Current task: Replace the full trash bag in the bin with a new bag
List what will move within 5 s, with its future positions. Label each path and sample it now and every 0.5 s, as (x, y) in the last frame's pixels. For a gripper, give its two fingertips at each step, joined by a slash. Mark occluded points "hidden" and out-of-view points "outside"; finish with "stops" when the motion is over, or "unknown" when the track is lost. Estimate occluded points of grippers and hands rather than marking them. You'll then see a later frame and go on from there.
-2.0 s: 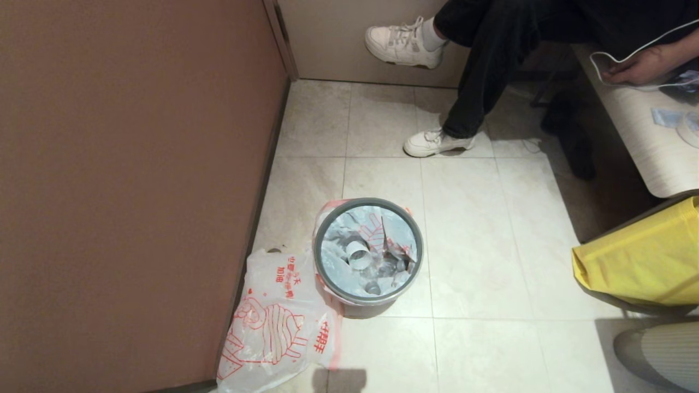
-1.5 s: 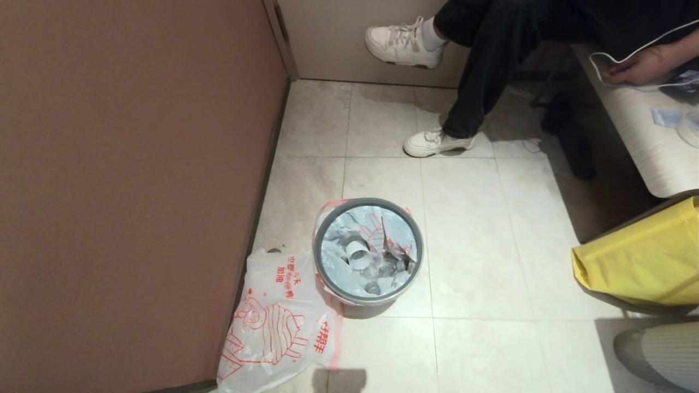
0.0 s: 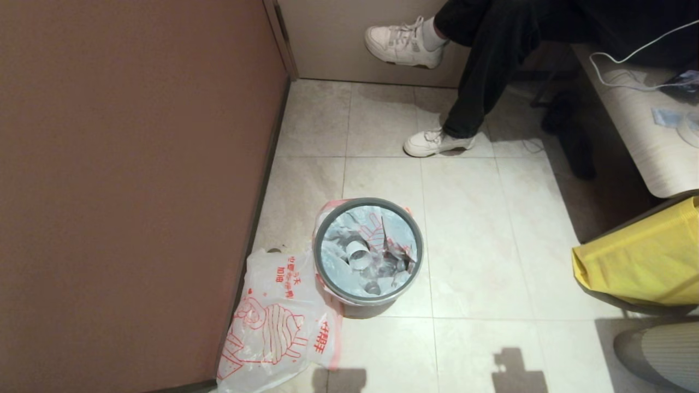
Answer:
robot's right gripper: outside (626, 256)/(628, 256) (529, 307)/(530, 307) (483, 329)/(484, 329) (447, 309)/(448, 309) (407, 276)/(408, 276) (415, 254)/(416, 254) (423, 238)/(424, 237) (415, 236)/(435, 227) (407, 238)/(437, 224) (413, 238)/(416, 237)

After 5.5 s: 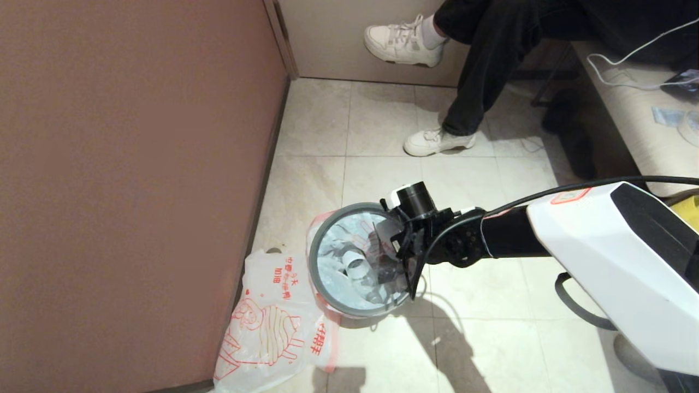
grey bin rim ring: (364, 259) (370, 255) (388, 248) (445, 253) (524, 266) (572, 296) (568, 336) (558, 354) stops
robot's right gripper: (413, 233)/(416, 231) (419, 226)/(423, 224) (435, 220)/(439, 219) (546, 210)/(551, 209) (629, 241)/(635, 242) (624, 290)/(629, 291) (634, 335)/(641, 336) (626, 332)/(661, 338) (629, 340)/(661, 344) (643, 347)/(644, 348) (675, 340)/(677, 340)

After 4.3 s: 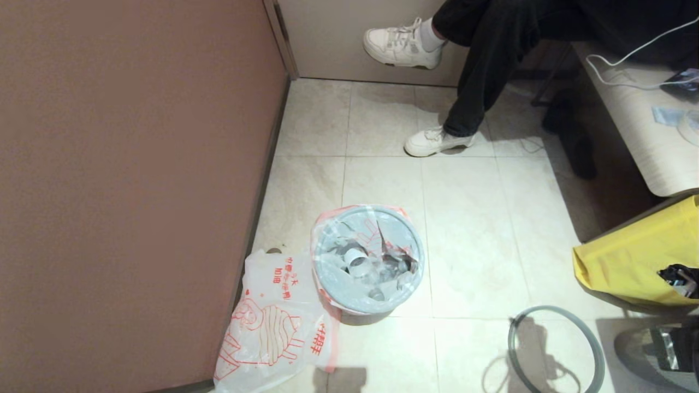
robot's right gripper: (646, 348)/(647, 348) (663, 350)/(665, 350) (663, 331)/(665, 331) (643, 311)/(644, 311) (573, 274)/(574, 274) (479, 222)/(480, 222) (396, 218)/(397, 218) (395, 234)/(396, 234) (444, 241)/(445, 242) (465, 260)/(466, 260) (459, 273)/(460, 273)

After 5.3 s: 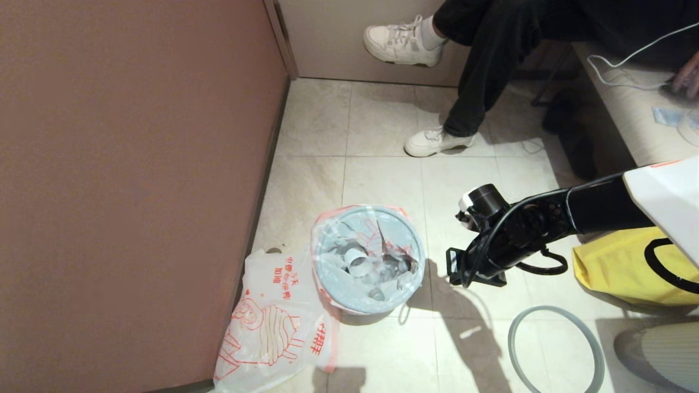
robot's left gripper: outside outside outside outside outside outside (90, 302)/(91, 302) (197, 229)/(198, 229) (248, 215)/(249, 216) (284, 217)/(285, 217) (298, 209)/(309, 213)
robot's right gripper: (454, 279)/(455, 279) (475, 289)/(476, 289) (537, 292)/(538, 292) outside outside outside outside outside outside stops

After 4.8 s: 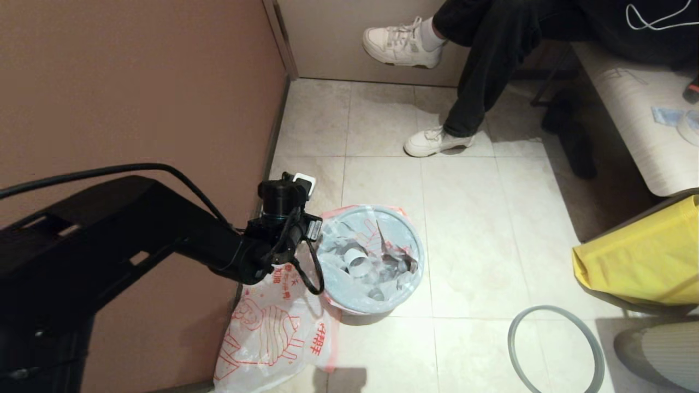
trash bin lined with bag: (367, 262) (368, 262) (376, 266) (384, 270) (384, 267) (379, 258) (370, 253) (363, 250) (358, 248) (360, 248) (371, 251)
robot's left gripper: (299, 212)/(299, 212) (295, 215)/(319, 221) (295, 217)/(327, 225) (298, 226)/(332, 234) (312, 234)/(316, 235) (302, 226)/(303, 226) (300, 201)/(301, 202) (302, 180)/(303, 180) (294, 198)/(295, 198) (278, 203)/(301, 209) (272, 211)/(305, 216)

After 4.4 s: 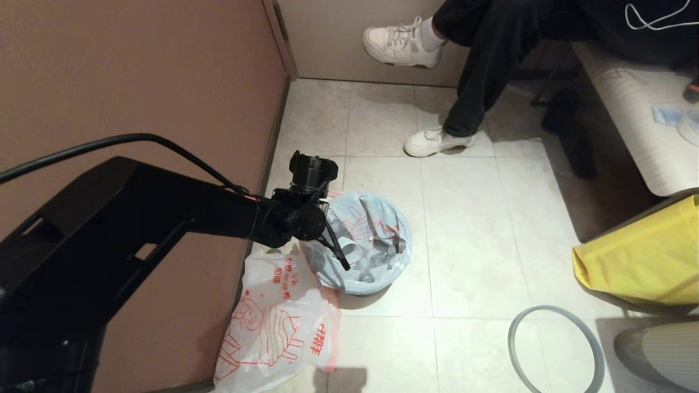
trash bin lined with bag: (358, 248) (368, 250) (379, 253) (387, 255) (383, 250) (377, 246) (379, 249) (379, 252) (372, 252) stops
robot's left gripper: (283, 199)/(303, 205) (270, 208)/(303, 214) (280, 226)/(315, 226) (296, 248)/(331, 240) (285, 261)/(321, 256) (268, 255)/(306, 251) (262, 245)/(302, 243) (252, 232)/(296, 230) (243, 221)/(291, 219) (287, 241)/(332, 227) (296, 266)/(334, 241)

